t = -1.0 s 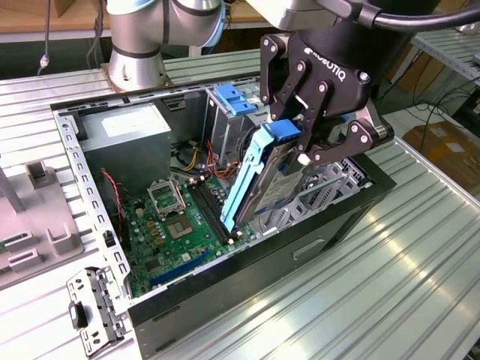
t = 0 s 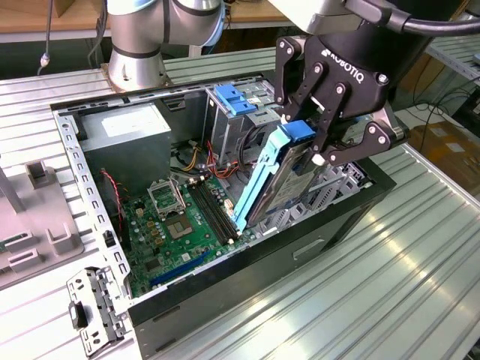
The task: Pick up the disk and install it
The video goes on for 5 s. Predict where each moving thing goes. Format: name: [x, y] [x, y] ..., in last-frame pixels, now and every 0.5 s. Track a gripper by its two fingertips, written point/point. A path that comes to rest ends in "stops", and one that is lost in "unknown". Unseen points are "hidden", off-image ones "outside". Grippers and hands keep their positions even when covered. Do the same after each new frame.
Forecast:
hard disk in blue caddy: [287, 173] [293, 172] [299, 171] [305, 170] [308, 168] [309, 163] [310, 157] [311, 154] [311, 154] [313, 153] [317, 151]
gripper: [288, 150]/[303, 168] [293, 149]/[308, 168] [300, 149]/[316, 168] [307, 147]/[322, 165] [309, 145]/[325, 163] [311, 140]/[326, 158] [312, 133]/[328, 152] [312, 131]/[328, 149] [312, 131]/[328, 149] [316, 130]/[332, 148] [321, 128]/[336, 146]

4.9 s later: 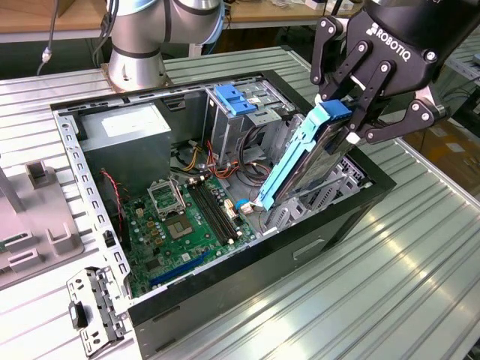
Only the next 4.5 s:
hard disk in blue caddy: [316, 151] [323, 149] [330, 146] [335, 144] [339, 143] [346, 141] [352, 139] [357, 138] [362, 136] [367, 135]
gripper: [320, 129]/[335, 147] [328, 126]/[344, 143] [333, 124]/[349, 141] [338, 123]/[353, 140] [342, 122]/[357, 139] [350, 119]/[364, 136] [355, 118]/[370, 134] [360, 117]/[375, 133] [366, 115]/[381, 131] [371, 114]/[385, 129]

